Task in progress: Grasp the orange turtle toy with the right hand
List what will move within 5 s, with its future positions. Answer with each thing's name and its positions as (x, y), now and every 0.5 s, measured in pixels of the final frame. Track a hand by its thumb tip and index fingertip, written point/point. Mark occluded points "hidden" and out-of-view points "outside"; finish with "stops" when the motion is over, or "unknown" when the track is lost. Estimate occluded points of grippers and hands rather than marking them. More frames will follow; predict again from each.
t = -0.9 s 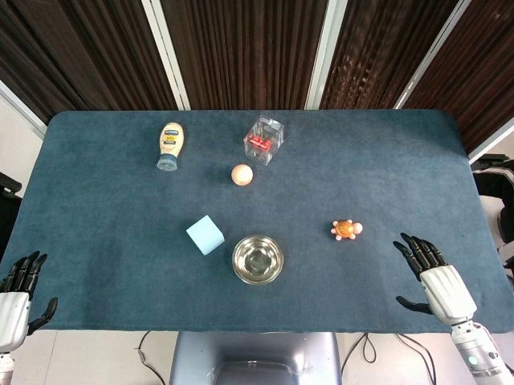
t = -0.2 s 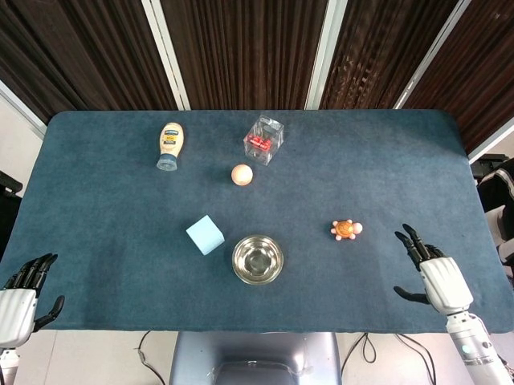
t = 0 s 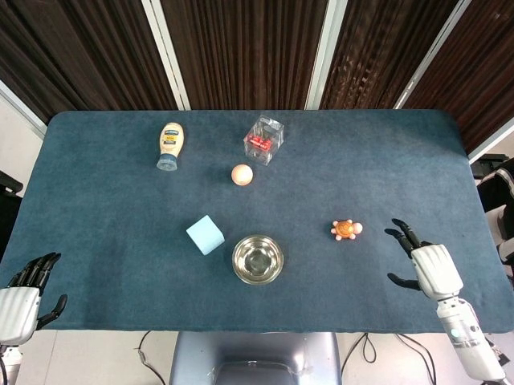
left hand: (65, 295)/(60, 254) (65, 295)/(60, 253) (63, 298)/(57, 256) (58, 300)/(51, 259) (57, 301)/(51, 260) (58, 301)/(51, 260) (60, 302)/(53, 261) stops
right hand: (388, 274)/(385, 230) (365, 250)/(362, 221) (351, 245)/(349, 221) (341, 242)/(343, 224) (338, 242)/(345, 230) (341, 241)/(348, 229) (339, 248)/(340, 220) (335, 246)/(336, 219) (335, 239)/(336, 221) (337, 235)/(339, 222) (345, 246)/(344, 213)

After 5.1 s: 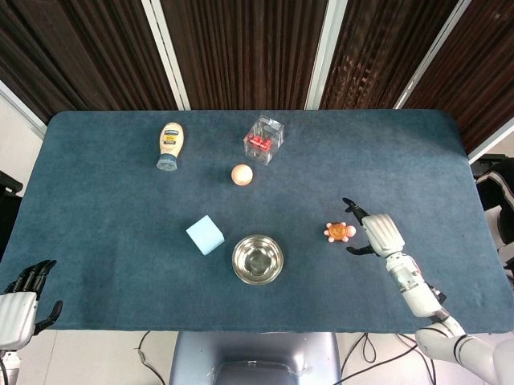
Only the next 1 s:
right hand: (347, 249)/(345, 211) (379, 274)/(377, 225) (401, 297)/(398, 244)

